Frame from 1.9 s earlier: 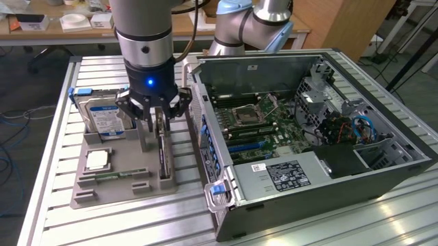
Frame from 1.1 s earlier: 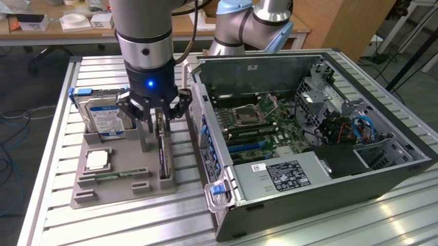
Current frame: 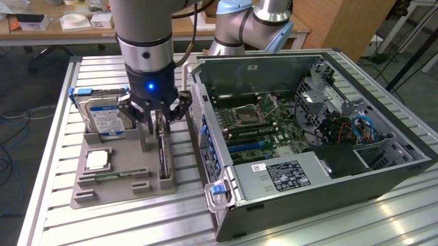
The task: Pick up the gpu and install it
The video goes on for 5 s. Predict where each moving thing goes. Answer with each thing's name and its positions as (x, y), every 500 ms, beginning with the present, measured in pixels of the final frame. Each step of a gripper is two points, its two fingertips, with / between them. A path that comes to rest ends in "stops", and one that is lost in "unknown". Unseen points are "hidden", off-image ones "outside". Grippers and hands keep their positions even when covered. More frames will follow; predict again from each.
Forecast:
gripper: (168, 131)/(153, 132) (168, 131)/(153, 133) (168, 133)/(153, 134) (168, 135)/(154, 136) (169, 137)/(154, 138) (169, 139)/(154, 140) stops

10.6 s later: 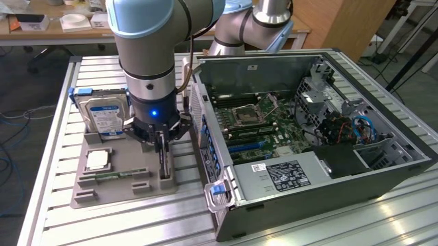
graphics card: (163, 150) (163, 150) (163, 150) (163, 149) (163, 148) (162, 146) (162, 143) (162, 141) (162, 139) (161, 136) (161, 133)
gripper: (166, 149)/(159, 149) (166, 149)/(159, 149) (166, 148)/(159, 149) (166, 147)/(159, 148) (166, 146)/(159, 146) (166, 144)/(158, 145) (166, 142)/(158, 142) (166, 139)/(158, 140) (165, 136)/(157, 137) (165, 133)/(157, 134) (165, 130)/(156, 131)

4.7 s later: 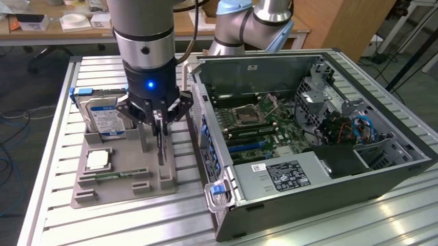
graphics card: (161, 135) (161, 131) (160, 128) (160, 125) (159, 122) (159, 118) (159, 115) (158, 111) (158, 108) (157, 105) (157, 101)
gripper: (165, 132)/(157, 133) (165, 129)/(156, 130) (164, 126)/(156, 127) (164, 123)/(155, 124) (164, 120)/(155, 121) (163, 116)/(154, 117) (163, 112)/(154, 113) (163, 109)/(154, 109) (162, 106)/(153, 106) (162, 102)/(153, 103) (162, 99)/(152, 100)

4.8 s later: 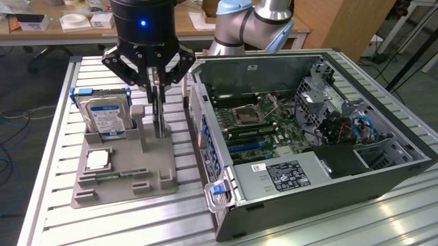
graphics card: (157, 103) (157, 99) (156, 96) (156, 92) (156, 88) (155, 86) (155, 84) (158, 84) (163, 84) (168, 83) (174, 83)
gripper: (162, 100)/(152, 101) (161, 97)/(152, 97) (161, 93)/(151, 93) (161, 89)/(151, 89) (160, 84)/(150, 84) (160, 80)/(150, 81) (160, 79)/(149, 80) (161, 79)/(151, 80) (167, 79)/(157, 79) (172, 78)/(162, 79) (177, 78)/(167, 78)

